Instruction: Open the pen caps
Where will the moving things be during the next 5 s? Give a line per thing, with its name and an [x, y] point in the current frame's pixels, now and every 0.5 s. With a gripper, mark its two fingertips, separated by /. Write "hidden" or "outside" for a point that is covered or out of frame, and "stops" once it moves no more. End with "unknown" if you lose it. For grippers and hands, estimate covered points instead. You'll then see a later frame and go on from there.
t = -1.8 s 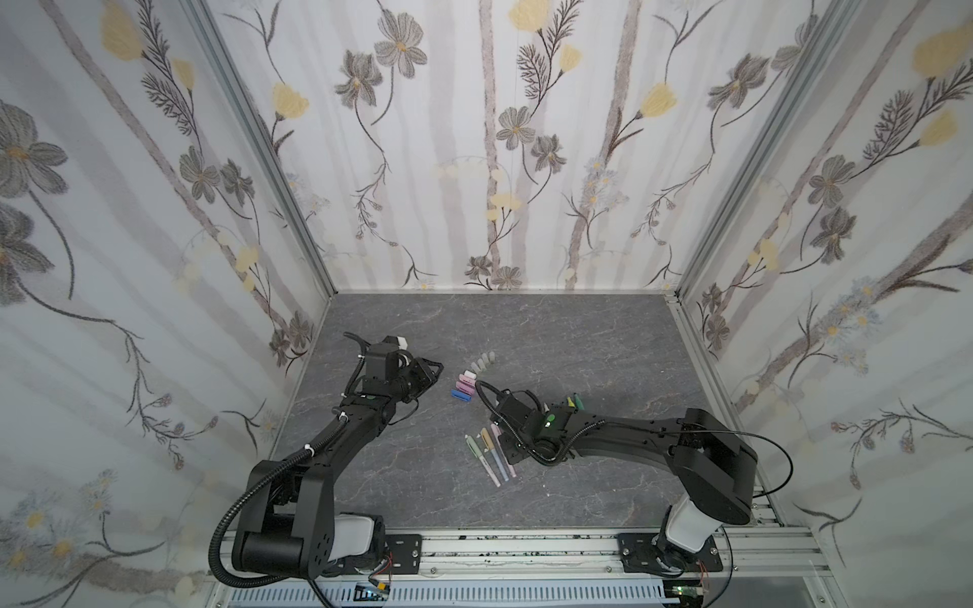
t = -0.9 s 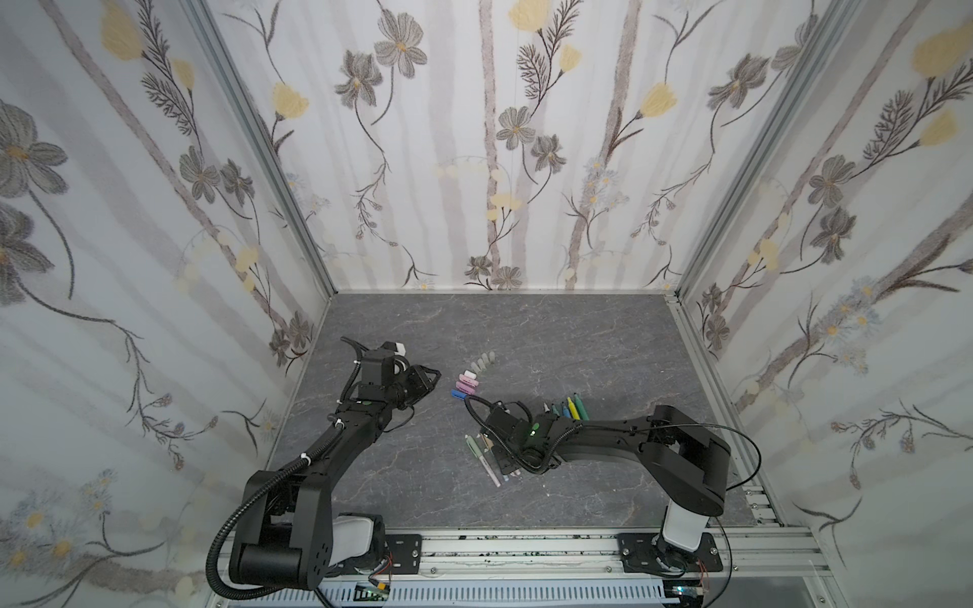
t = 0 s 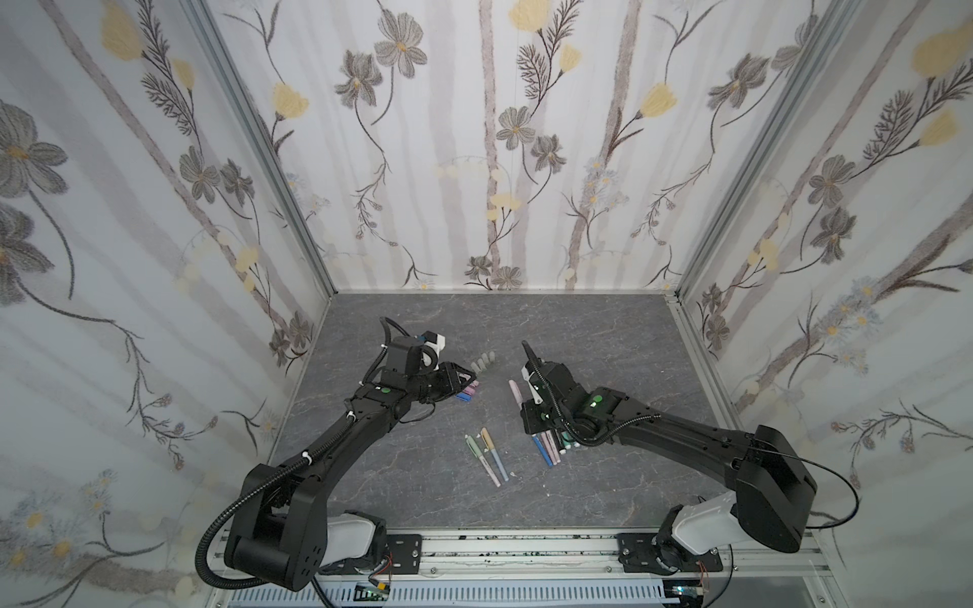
pale pink pen body: [525, 407] [523, 405] [521, 403] [518, 403] [516, 402] [515, 402] [511, 403] [510, 409] [510, 418] [511, 426] [519, 436]
pale pink pen cap: [515, 389] [513, 387] [511, 385] [510, 384] [509, 383] [507, 382] [503, 382] [498, 381] [494, 377] [489, 373] [469, 378]
left gripper: [476, 374]/[470, 385] [493, 376]/[487, 386] [511, 378]/[505, 387] [515, 378]/[509, 387] [514, 378]/[509, 385] [512, 377]/[507, 384] [508, 379]/[504, 385] [504, 378]/[499, 384] [499, 373]/[494, 379] [494, 369]/[489, 375] [474, 373]/[470, 379]
right gripper: [523, 415]/[531, 412] [520, 412]/[528, 409] [518, 408]/[525, 405] [515, 407]/[523, 404] [513, 407]/[521, 404] [512, 406]/[519, 403] [508, 407]/[516, 404] [507, 413]/[515, 410] [509, 423]/[516, 420] [510, 433]/[518, 430] [517, 442]/[525, 439]

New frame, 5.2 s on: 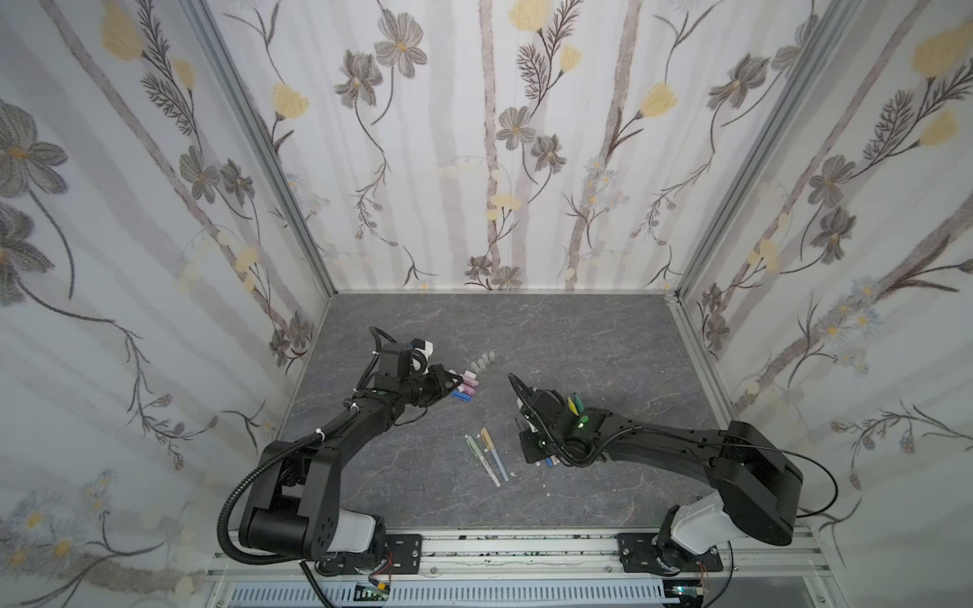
pale pink pen cap: [456, 385] [448, 395] [447, 405] [446, 412] [445, 413] [445, 413] [445, 413] [445, 413] [447, 416] [451, 410] [461, 404]
left gripper: [462, 380]/[458, 386] [453, 391]/[448, 397] [452, 400]/[447, 406] [450, 407]/[446, 413] [450, 409]/[445, 415] [450, 409]/[445, 415] [450, 409]/[445, 415] [450, 409]/[445, 415] [450, 411]/[445, 417] [455, 405]/[451, 410] [459, 401]/[455, 407]

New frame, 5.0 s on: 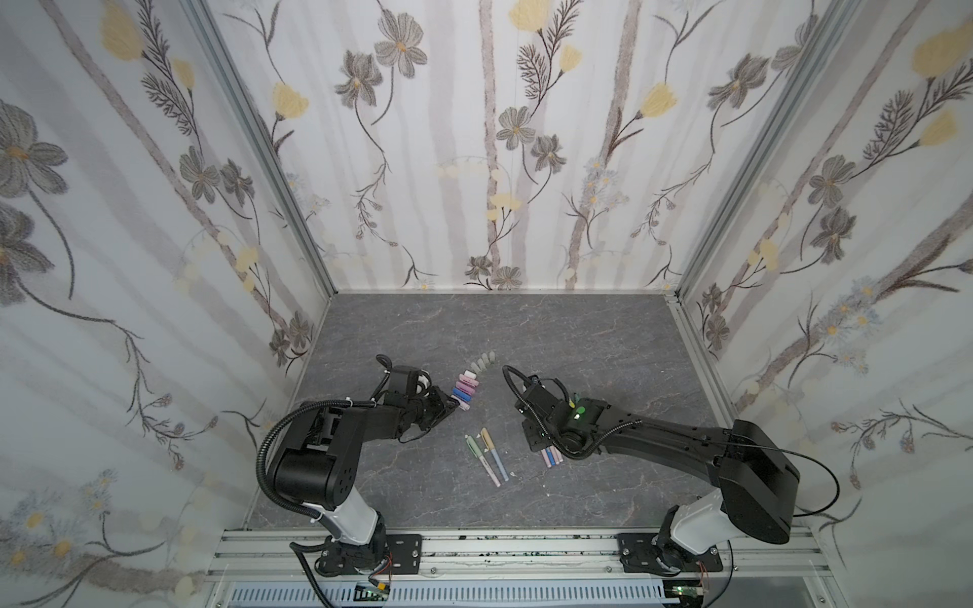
light blue pen body: [496, 458] [496, 458] [496, 458] hidden hidden [514, 433] [514, 420] stops
tan pen cap: [486, 438] [486, 438] [486, 438] hidden hidden [503, 413] [503, 400] stops
left gripper: [459, 401]/[455, 407] [461, 391]/[453, 401] [450, 385]/[442, 397] [446, 390]/[439, 402] [448, 392]/[441, 404] [465, 395]/[457, 406] [489, 395]/[481, 406] [501, 394]/[495, 403] stops
right gripper: [528, 436]/[540, 433] [514, 444]/[526, 439] [496, 461]/[508, 456] [492, 463]/[504, 459] [494, 461]/[501, 458] [509, 443]/[517, 440] [514, 426]/[521, 423] [510, 421]/[518, 418] stops

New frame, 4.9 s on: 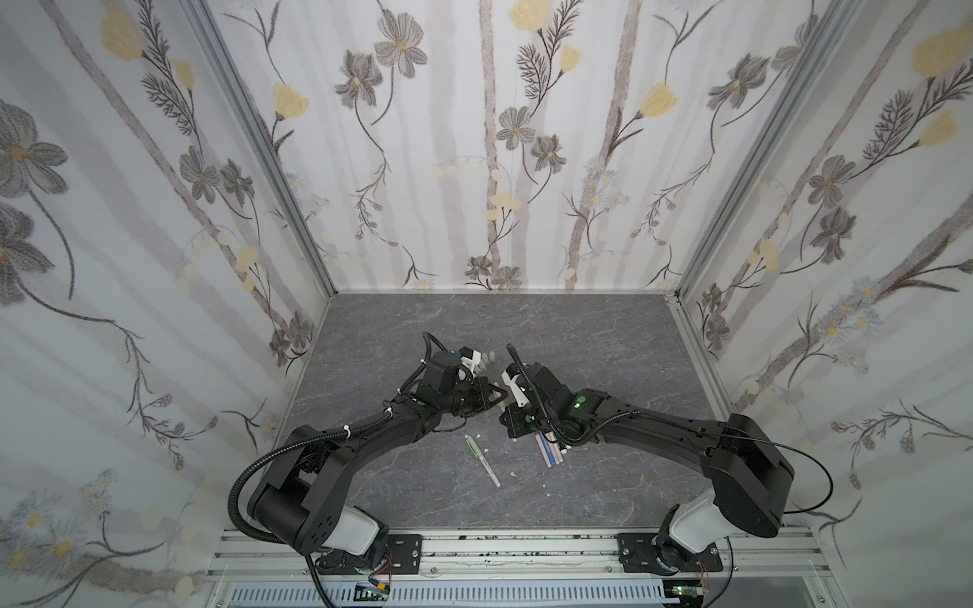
light blue pen body: [508, 418] [508, 421] [512, 431] [521, 445] [528, 451] [533, 451] [536, 450] [537, 450] [537, 450] hidden hidden
tan pen cap: [497, 397] [496, 397] [485, 401] [459, 406] [446, 418] [446, 422] [449, 419] [454, 416] [458, 409] stops
left gripper: [506, 392]/[500, 400] [505, 394]/[499, 401] [493, 398]/[488, 404] [465, 400]/[460, 406] [451, 412]/[447, 418] [451, 416]/[446, 422] [454, 413]/[449, 419] [457, 409]/[452, 416] [459, 404]/[453, 411] [445, 393]/[438, 404] [434, 390]/[426, 404]
right gripper: [505, 423]/[512, 420] [505, 426]/[512, 423] [509, 436]/[517, 433] [517, 449]/[525, 446] [524, 454]/[531, 451] [528, 454]/[536, 451] [529, 450]/[540, 447] [529, 442]/[541, 439] [523, 444]/[535, 440] [497, 458]/[509, 452] [478, 471]/[490, 465]

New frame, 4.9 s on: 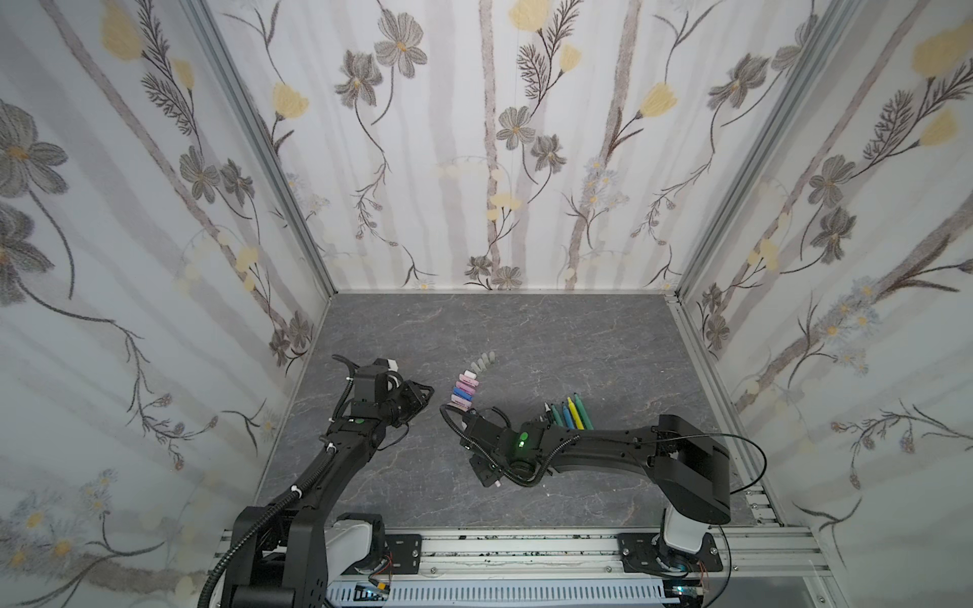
pale beige pen body: [485, 464] hidden hidden [503, 430] [501, 423] [498, 418] [496, 417] [497, 419] [503, 432] [510, 444] [515, 449]
light green pen cap: hidden hidden hidden [491, 410] [489, 404] [486, 400] [484, 399] [483, 398] [478, 394] [474, 391] [467, 401]
left gripper: [433, 389]/[426, 403] [435, 394]/[427, 407] [438, 392]/[430, 406] [459, 404]/[452, 415] [477, 399]/[469, 410] [492, 396]/[484, 406] [492, 396]/[485, 404] [490, 394]/[484, 402] [486, 390]/[480, 397] [483, 385]/[477, 393] [475, 395]/[469, 402]
right gripper: [477, 470]/[490, 464] [479, 474]/[490, 468] [480, 474]/[488, 470] [503, 438]/[511, 433] [502, 431]/[509, 426] [500, 425]/[507, 420] [497, 424]/[505, 420] [497, 427]/[505, 422] [503, 440]/[511, 435] [510, 453]/[517, 449] [514, 456]/[522, 452]

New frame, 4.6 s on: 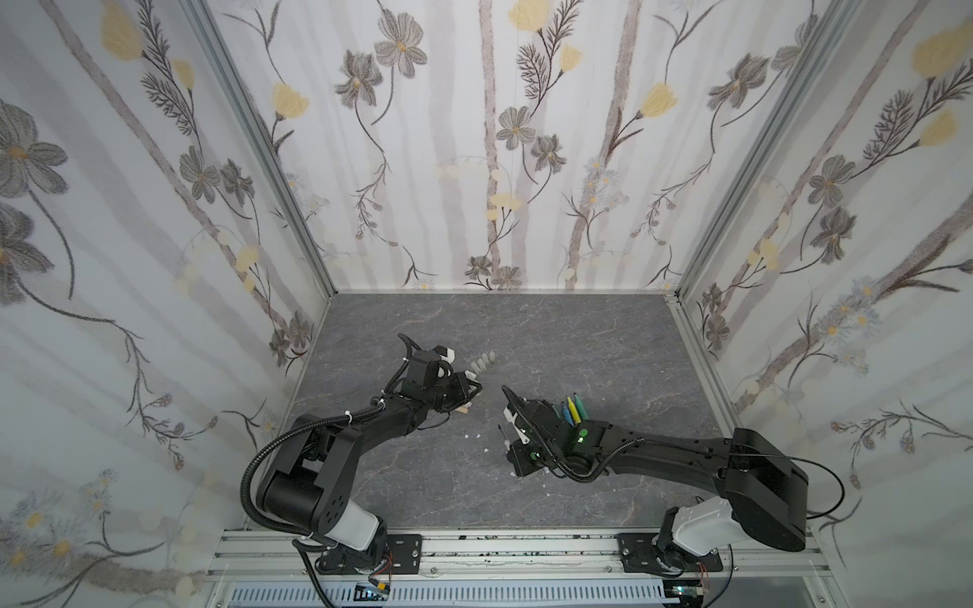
light green pen cap: [473, 391] [465, 403] [458, 416] [450, 429] [451, 423] [457, 415] stops
left gripper: [482, 385]/[476, 392] [473, 397]/[468, 404] [465, 410]/[460, 416] [456, 423]/[452, 429] [458, 418]/[453, 424] [461, 412]/[456, 418] [451, 371]/[445, 387] [414, 359]/[419, 382] [404, 367]/[412, 398] stops
right gripper: [511, 456]/[518, 451] [514, 457]/[522, 452] [518, 457]/[527, 452] [521, 458]/[531, 453] [524, 438]/[536, 433] [540, 431]/[552, 427] [563, 401]/[579, 399] [610, 397]/[618, 380] [628, 409]/[637, 383] [628, 401]/[638, 373] [626, 394]/[637, 365]

